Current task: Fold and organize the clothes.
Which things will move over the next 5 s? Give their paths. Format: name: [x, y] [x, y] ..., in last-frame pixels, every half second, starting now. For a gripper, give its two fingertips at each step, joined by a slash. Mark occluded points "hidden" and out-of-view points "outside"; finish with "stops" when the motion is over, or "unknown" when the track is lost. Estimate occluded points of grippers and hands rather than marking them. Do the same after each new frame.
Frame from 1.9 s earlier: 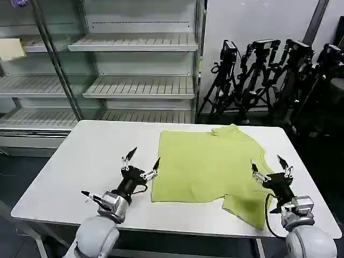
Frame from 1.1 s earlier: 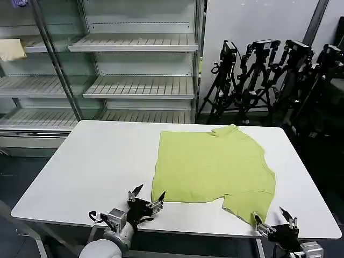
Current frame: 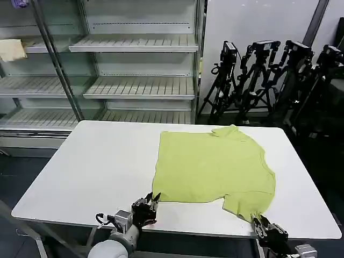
lime green T-shirt: [214, 170] [214, 166] [212, 158] [212, 154] [212, 154] [212, 154] [210, 161] [205, 171] [197, 178] [192, 182] [192, 182]
robot's left gripper: [156, 196]/[157, 196] [158, 180]/[158, 180] [161, 160]/[161, 160] [152, 156]/[168, 158] [150, 162]/[167, 165] [159, 169]/[159, 169] [158, 174]/[158, 174] [131, 192]/[149, 198] [115, 183]/[134, 189] [131, 151]/[149, 157] [135, 142]/[151, 146]
robot's right gripper: [257, 215]/[257, 215] [257, 187]/[257, 187] [258, 156]/[258, 156] [249, 153]/[267, 151] [259, 167]/[277, 165] [272, 174]/[272, 174] [269, 179]/[269, 179] [259, 201]/[280, 198] [264, 184]/[287, 180] [244, 146]/[263, 144] [222, 142]/[239, 140]

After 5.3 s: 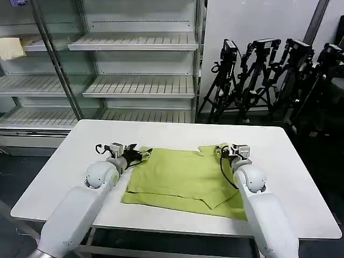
lime green T-shirt: [192, 182] [192, 181] [192, 181] [193, 184] [194, 190] [195, 192] [197, 192] [198, 192] [191, 191] [163, 187] [142, 183]
robot's left gripper: [144, 147]/[145, 147] [144, 148]/[144, 148] [142, 143]/[143, 143] [136, 153]/[136, 153] [128, 165]/[144, 170] [131, 170]/[148, 174] [147, 178]/[148, 178] [144, 178]/[145, 178] [144, 183]/[144, 183] [111, 176]/[111, 176] [88, 151]/[88, 151]
robot's right gripper: [226, 142]/[226, 142] [223, 143]/[223, 143] [228, 138]/[228, 138] [235, 150]/[235, 150] [232, 168]/[252, 164] [237, 176]/[257, 173] [240, 181]/[263, 177] [240, 183]/[263, 178] [240, 185]/[262, 180] [237, 185]/[259, 180] [241, 185]/[263, 181]

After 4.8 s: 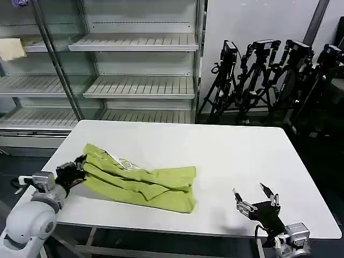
lime green T-shirt: [139, 183] [150, 184] [160, 186] [165, 187] [167, 189] [167, 189] [162, 187] [150, 184] [104, 172] [107, 174] [156, 191]
robot's left gripper: [87, 158]/[87, 158] [123, 157]/[123, 157] [172, 172]/[172, 172] [178, 166]/[197, 175] [152, 154]/[172, 160] [135, 175]/[154, 176] [144, 181]/[144, 181] [144, 183]/[144, 183] [89, 164]/[89, 164] [86, 149]/[87, 149] [165, 182]/[181, 196]
robot's right gripper: [239, 185]/[261, 181] [244, 185]/[267, 180] [246, 183]/[269, 178] [246, 183]/[268, 178] [244, 183]/[267, 178] [243, 184]/[265, 179] [242, 184]/[265, 179] [241, 185]/[263, 180] [240, 184]/[262, 180] [243, 184]/[266, 180] [253, 180]/[276, 176]

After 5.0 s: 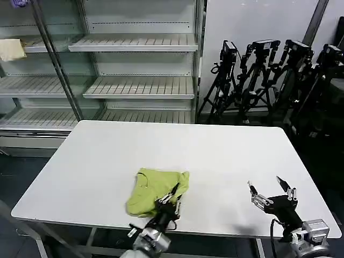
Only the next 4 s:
lime green T-shirt: [156, 191] [175, 189] stops
robot's left gripper: [165, 182]/[181, 196] [188, 161]/[207, 173] [152, 144]/[173, 152] [126, 140]/[146, 147] [113, 135]/[134, 143] [108, 136]/[130, 144] [109, 137]/[132, 146] [108, 136]/[131, 144] [107, 135]/[129, 143]
robot's right gripper: [253, 180]/[276, 176] [254, 168]/[277, 164] [248, 159]/[270, 154] [248, 155]/[271, 151] [248, 149]/[270, 144] [251, 149]/[274, 145] [253, 150]/[276, 146] [253, 148]/[276, 144] [252, 146]/[275, 142]

